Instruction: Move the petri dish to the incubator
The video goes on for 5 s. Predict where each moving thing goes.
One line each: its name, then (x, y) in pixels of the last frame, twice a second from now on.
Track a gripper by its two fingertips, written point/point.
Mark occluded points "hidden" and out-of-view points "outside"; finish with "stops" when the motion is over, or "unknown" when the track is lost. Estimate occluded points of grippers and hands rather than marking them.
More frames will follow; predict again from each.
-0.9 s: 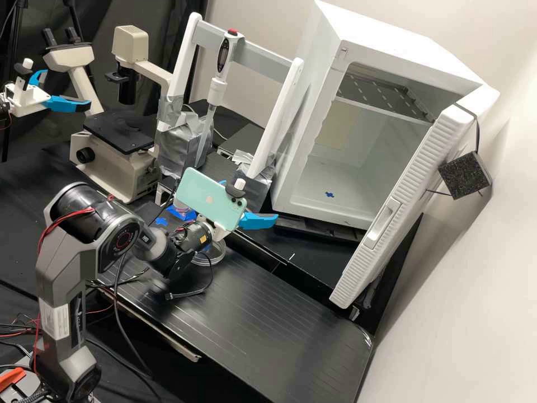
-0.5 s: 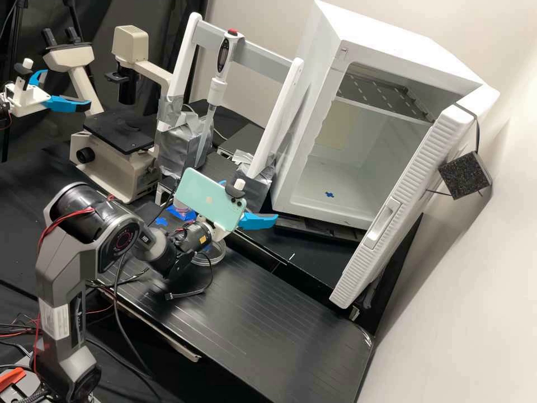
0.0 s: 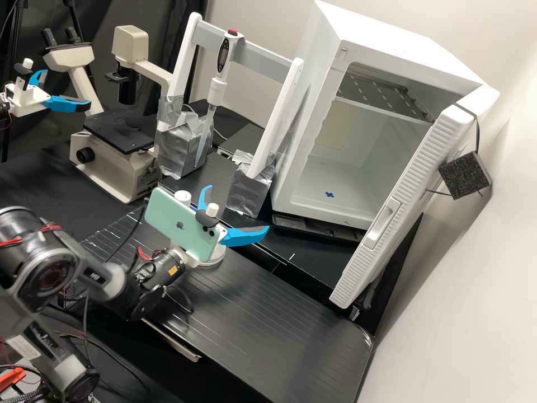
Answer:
clear petri dish: (206, 248) (206, 248) (206, 248) (206, 248) (206, 248) (206, 248) (206, 248) (206, 247) (208, 247) (217, 246) (222, 244)
robot's right gripper: (268, 229)/(213, 189) (245, 231)/(180, 197) (240, 251)/(176, 219) (241, 260)/(178, 227) (234, 260)/(170, 232) (239, 260)/(177, 230) (237, 253)/(188, 229) (237, 253)/(189, 229) (237, 253)/(188, 229) (247, 255)/(199, 226) (241, 253)/(192, 226)

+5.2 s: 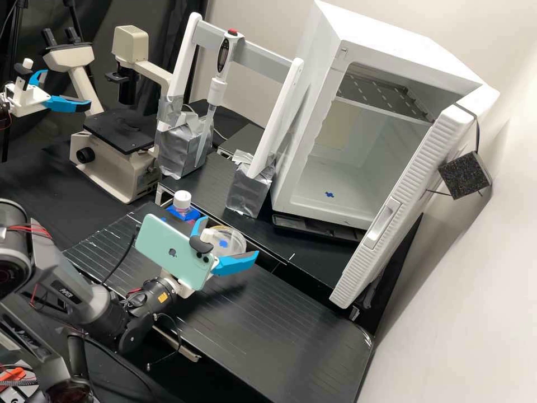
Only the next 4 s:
clear petri dish: (224, 243) (262, 243) (315, 216) hidden hidden hidden hidden hidden (329, 197)
robot's right gripper: (251, 254)/(205, 223) (292, 259)/(253, 219) (343, 230)/(306, 191) (370, 221)/(335, 184) (365, 208)/(329, 175) (359, 207)/(324, 176) (360, 211)/(315, 174) (358, 212)/(312, 176) (358, 220)/(308, 186)

